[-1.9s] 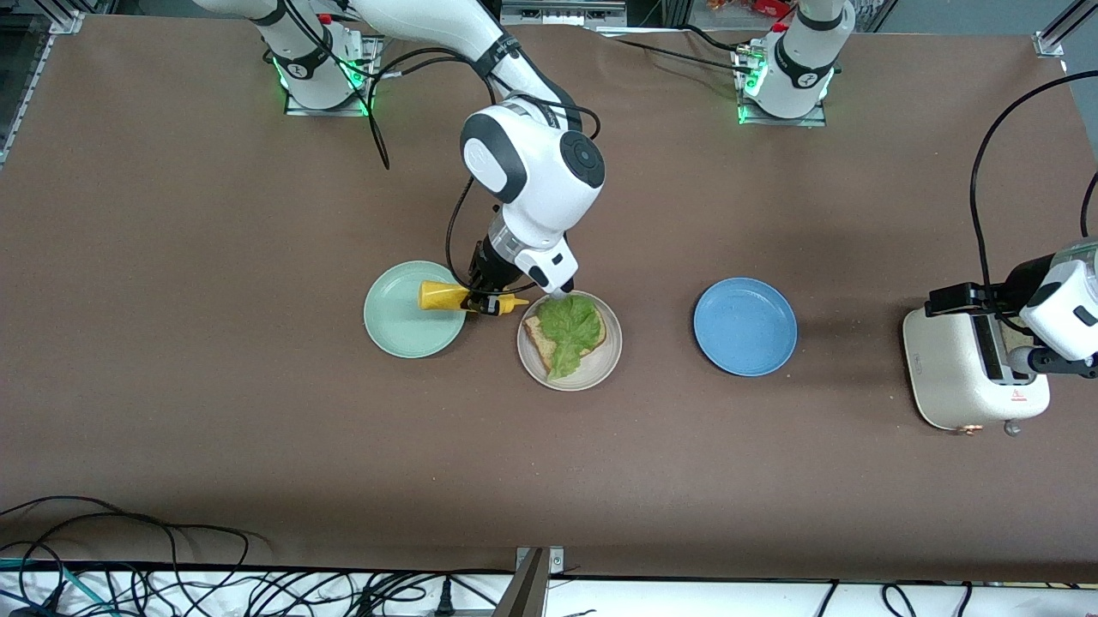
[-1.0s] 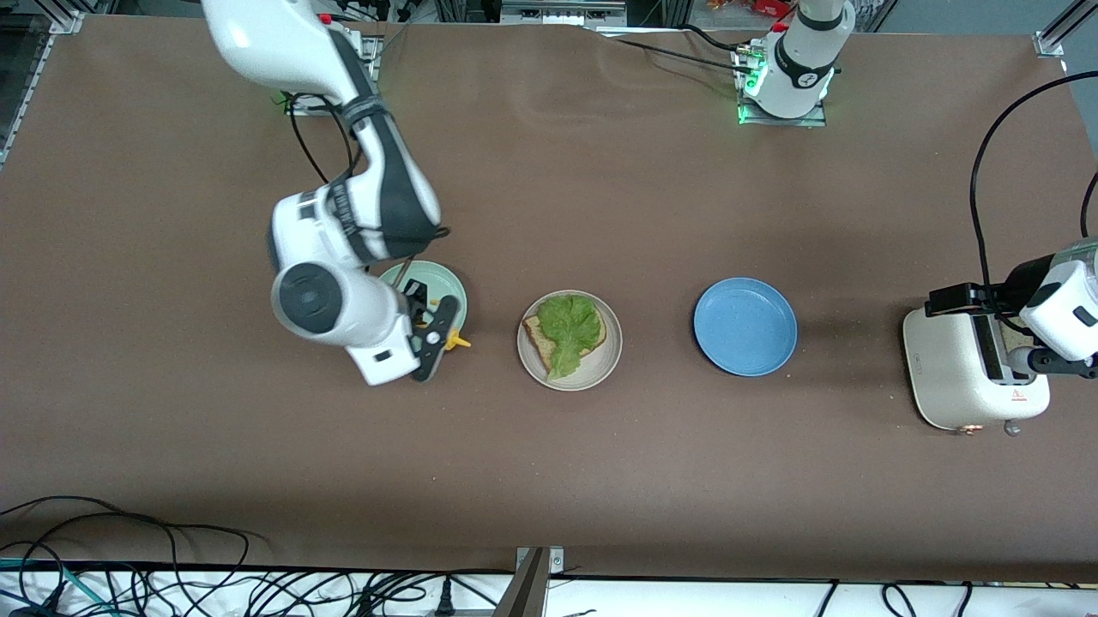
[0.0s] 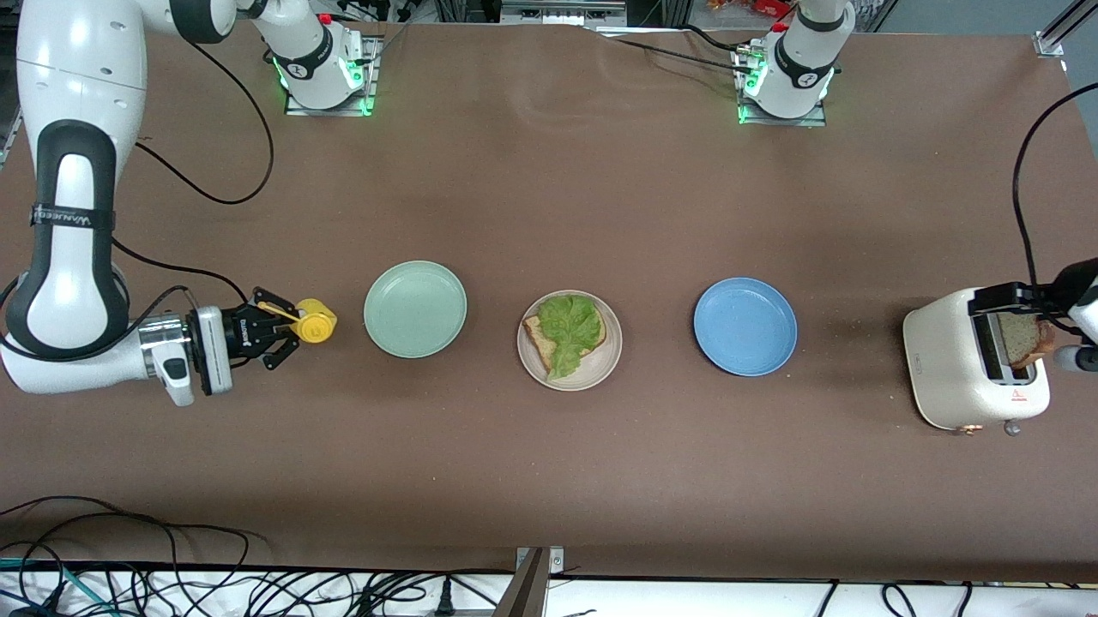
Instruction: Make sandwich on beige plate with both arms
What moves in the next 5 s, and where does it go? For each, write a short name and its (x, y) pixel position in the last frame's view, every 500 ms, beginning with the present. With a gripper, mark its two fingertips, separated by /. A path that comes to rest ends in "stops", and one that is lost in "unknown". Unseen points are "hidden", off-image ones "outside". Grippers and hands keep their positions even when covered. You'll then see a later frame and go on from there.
yellow mustard bottle: (311, 320) (294, 300) (302, 304) (308, 308) stops
slice of bread: (1024, 339) (1024, 337) (1024, 333) (1024, 333) (1023, 332) (1023, 331) (1023, 331) (1024, 330) (1030, 328) (1037, 326) (988, 321)
robot's left gripper: (973, 308)/(1038, 313) (993, 318)/(1057, 324) (1010, 325)/(1074, 333) (1011, 326)/(1074, 334) (1023, 332)/(1087, 341) (1028, 339)/(1089, 348) (1013, 335)/(1066, 343) (1027, 337)/(1038, 338) (1046, 338)/(1055, 340) (1060, 327)/(1067, 329) (1011, 317)/(1017, 320)
robot's right gripper: (324, 320)/(324, 316) (308, 299)/(307, 295) (317, 303)/(316, 299) (322, 318)/(319, 295) (294, 331)/(290, 288) (233, 335)/(231, 289) (191, 341)/(192, 297) (171, 331)/(182, 290) (116, 296)/(143, 260) (70, 244)/(132, 221) (32, 255)/(104, 245)

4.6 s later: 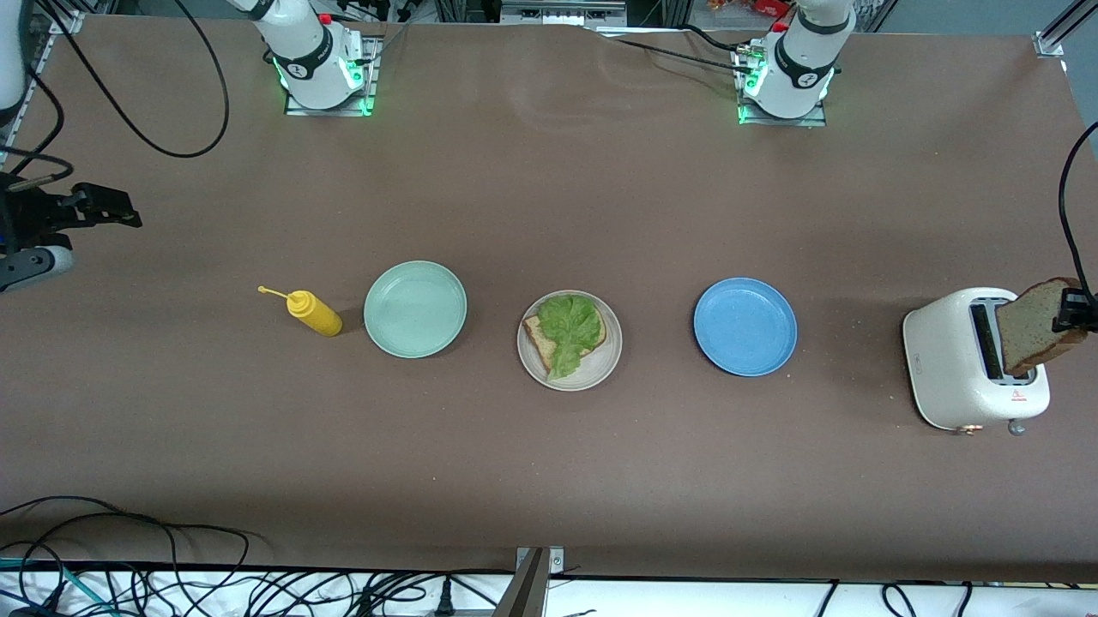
slice of bread: (1038, 326) (980, 320) (922, 314) (865, 311) (795, 300) (701, 297) (612, 302) (568, 318) (556, 329) (558, 335) (559, 340)
robot's left gripper: (1056, 325)/(1063, 327) (1004, 317)/(1010, 320) (937, 316)/(942, 318) (881, 314)/(885, 316) (812, 308)/(816, 310) (709, 293)/(713, 294) (617, 309)/(621, 309) (573, 325)/(577, 324) (563, 334)/(567, 333) (565, 337)/(569, 336) (563, 349)/(587, 345)
robot's right gripper: (71, 242)/(136, 221) (17, 258)/(90, 249) (34, 203)/(101, 204) (47, 203)/(118, 204) stops

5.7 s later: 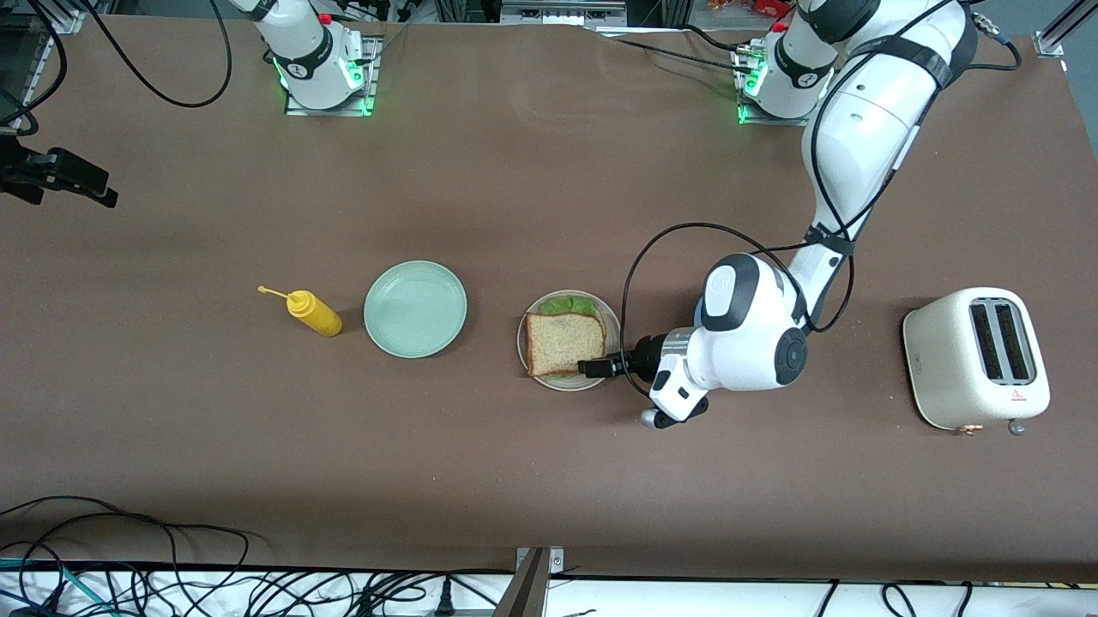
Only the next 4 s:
robot's left gripper: (578, 364)/(615, 355) (601, 371)/(640, 365) (652, 380)/(694, 377) (701, 379)/(746, 380) (760, 365)/(809, 373) (815, 313)/(870, 321) (869, 236)/(933, 241) (893, 193)/(960, 197) (916, 166)/(988, 171)

